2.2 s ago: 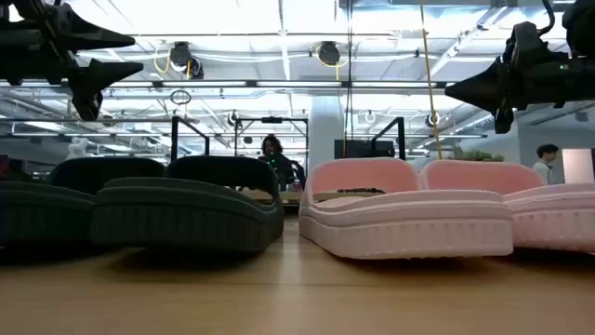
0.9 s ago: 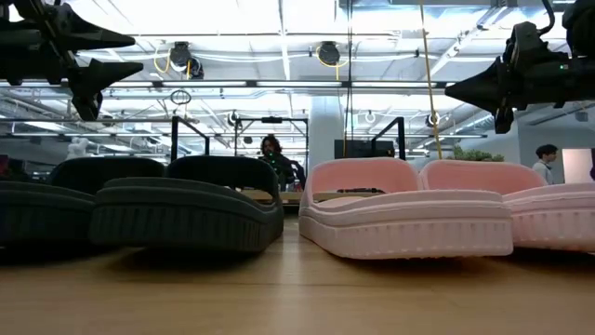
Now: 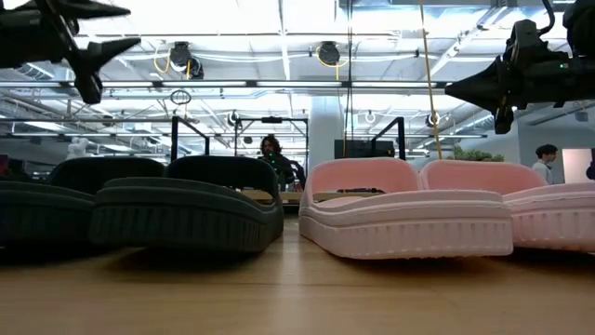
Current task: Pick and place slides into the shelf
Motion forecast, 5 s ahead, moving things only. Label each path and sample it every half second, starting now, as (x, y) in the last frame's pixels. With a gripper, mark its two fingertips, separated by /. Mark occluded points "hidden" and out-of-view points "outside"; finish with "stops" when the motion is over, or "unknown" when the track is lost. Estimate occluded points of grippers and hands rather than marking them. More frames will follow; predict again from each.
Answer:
robot's left gripper: (137, 31)/(126, 3) outside (19, 87)/(2, 54) (101, 148)/(111, 145) (109, 153)/(122, 151) (106, 156)/(120, 154) (113, 159)/(132, 157) (114, 157)/(134, 155) (95, 155)/(119, 156) (81, 116)/(121, 102) (125, 76)/(153, 23)

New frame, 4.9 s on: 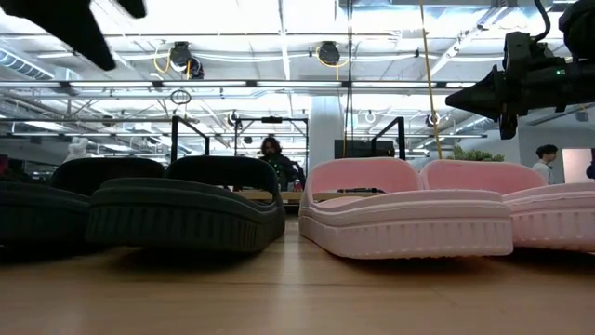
robot's left gripper: (122, 68)/(152, 14) (126, 95)/(140, 62) (107, 131)/(117, 139) (122, 138)/(129, 151) (133, 151)/(142, 170) (133, 173)/(140, 203) (130, 158)/(140, 190) (129, 167)/(141, 196) (130, 163)/(143, 193) (130, 163)/(144, 193) (125, 161)/(140, 191)
robot's right gripper: (447, 97)/(447, 97) (447, 100)/(447, 100) (446, 112)/(446, 112) (445, 101)/(445, 101) stops

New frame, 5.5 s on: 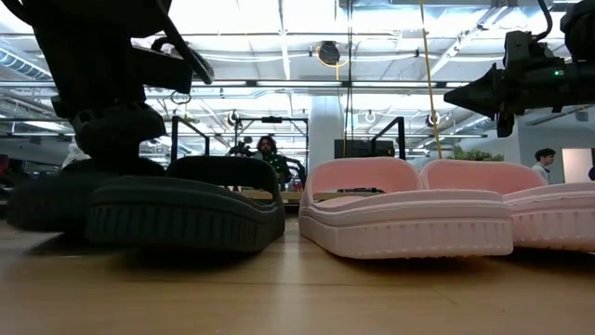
black slide sandal: (89, 197) (93, 173) (167, 49) (238, 61) (242, 111) (229, 146) (219, 158) (215, 167) (214, 173) (214, 177) hidden
robot's left gripper: (128, 175)/(134, 185) (118, 167)/(118, 167) (202, 54)/(202, 54) (245, 62)/(245, 62) (249, 114)/(249, 114) (239, 139)/(239, 139) (237, 145)/(237, 145) (224, 165)/(224, 165) (221, 168)/(221, 170) (224, 166)/(223, 172) (229, 162)/(227, 172)

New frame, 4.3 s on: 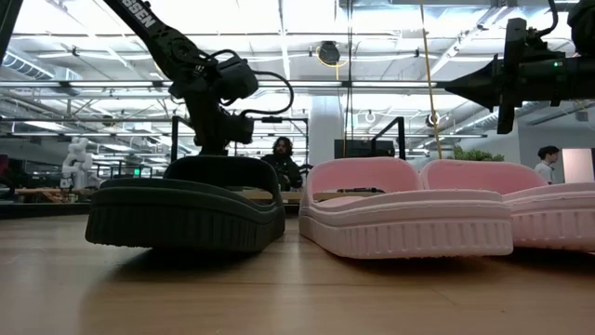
black slide sandal: (188, 206) (188, 206) (188, 206) (188, 206) (188, 206) (188, 206) (188, 206) (188, 206) (191, 196) (200, 172) (208, 148)
robot's left gripper: (224, 167)/(223, 171) (226, 164)/(224, 172) (228, 149)/(225, 162) (223, 98)/(223, 110) (253, 48)/(254, 41) (215, 125)/(214, 126) (225, 123)/(231, 130) (227, 140)/(232, 149) (220, 172)/(223, 188) (227, 189)/(230, 198) (235, 169)/(235, 169)

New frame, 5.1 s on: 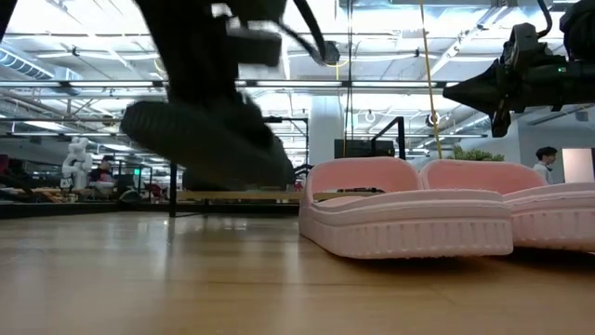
black slide sandal: (210, 143) (276, 75) (287, 133) (277, 160) (271, 172) (266, 176) (260, 176) (254, 176) stops
robot's left gripper: (229, 138)/(229, 139) (254, 78)/(254, 78) (279, 127)/(280, 127) (273, 154)/(273, 154) (265, 167)/(265, 167) (258, 172)/(258, 172) (249, 176)/(249, 176) (245, 174)/(245, 174) (240, 181)/(240, 181) (243, 179)/(243, 180) (243, 173)/(246, 177)

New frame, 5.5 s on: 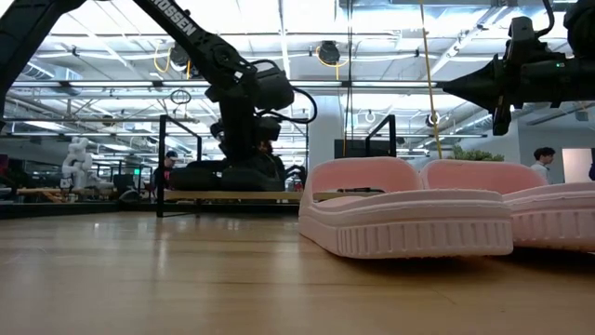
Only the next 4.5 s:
robot's left gripper: (242, 171)/(250, 180) (241, 169)/(252, 179) (237, 166)/(248, 177) (237, 166)/(248, 177) (243, 160)/(255, 170) (249, 159)/(262, 168) (251, 125)/(266, 132) (251, 11)/outside outside outside
robot's right gripper: (444, 91)/(444, 91) (444, 91)/(444, 91) (444, 91)/(444, 91) (444, 91)/(444, 91) (444, 91)/(444, 91) (444, 91)/(444, 91) (443, 90)/(443, 90) (455, 42)/(455, 42) outside outside

